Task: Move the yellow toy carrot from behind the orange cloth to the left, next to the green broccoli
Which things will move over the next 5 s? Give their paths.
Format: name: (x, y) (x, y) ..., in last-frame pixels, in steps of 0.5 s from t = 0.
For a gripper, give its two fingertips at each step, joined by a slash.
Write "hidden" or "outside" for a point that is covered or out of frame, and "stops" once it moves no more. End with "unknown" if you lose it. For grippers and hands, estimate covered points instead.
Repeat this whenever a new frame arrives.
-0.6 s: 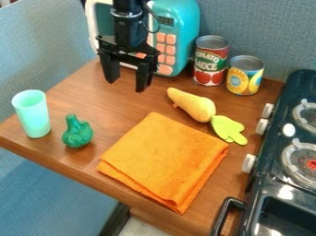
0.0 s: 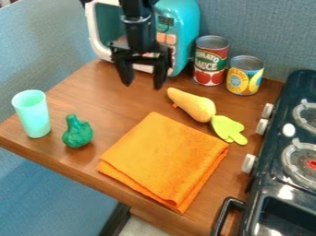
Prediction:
yellow toy carrot with green leaves: (206, 113) (206, 113) (206, 113) (206, 113) (206, 113) (207, 115) (206, 116) (201, 110) (172, 96) (141, 78) (125, 73)
black robot gripper: (127, 86)/(157, 89) (144, 93)/(173, 91) (161, 99)/(188, 94) (169, 103)/(194, 95) (171, 106)/(192, 97) (173, 112)/(189, 103) (174, 113)/(187, 104) (171, 110)/(182, 101) (144, 97)/(154, 88) (114, 75)/(125, 66) (98, 68)/(111, 60)

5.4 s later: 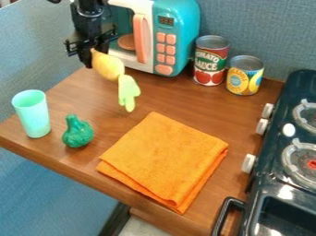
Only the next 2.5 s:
yellow toy carrot with green leaves: (115, 73) (107, 83) (95, 92) (90, 96) (92, 101) (92, 101)
black robot gripper: (89, 67)/(102, 60) (82, 77)/(95, 69) (69, 87)/(83, 80) (64, 91)/(80, 84) (63, 90)/(90, 82) (57, 67)/(89, 62)

